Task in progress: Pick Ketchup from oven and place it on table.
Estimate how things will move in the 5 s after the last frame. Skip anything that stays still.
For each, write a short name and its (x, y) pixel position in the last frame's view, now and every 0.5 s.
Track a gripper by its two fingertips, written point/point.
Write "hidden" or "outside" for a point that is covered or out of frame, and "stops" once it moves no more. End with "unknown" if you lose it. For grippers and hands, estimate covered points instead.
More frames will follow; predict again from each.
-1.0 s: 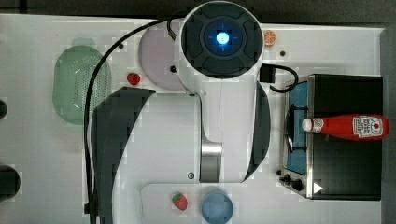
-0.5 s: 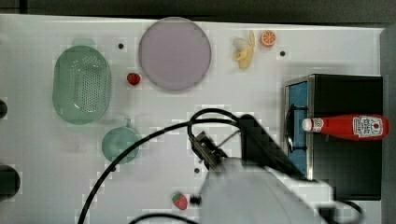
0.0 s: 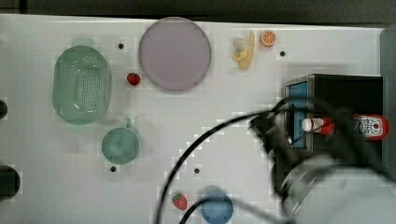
red ketchup bottle: (348, 127) (348, 127) (346, 129) (344, 130) (343, 131) (341, 123) (344, 125) (352, 124) (353, 107) hidden hidden
gripper: (289, 175)/(263, 130) (320, 153)/(309, 114) (356, 159)/(350, 122) (379, 148)/(379, 113) (352, 143)/(354, 113) (350, 136)/(352, 109) (358, 139)/(361, 116) (377, 140)/(376, 116) (367, 120)/(360, 88) (262, 98)/(247, 72) (195, 103)/(177, 85)

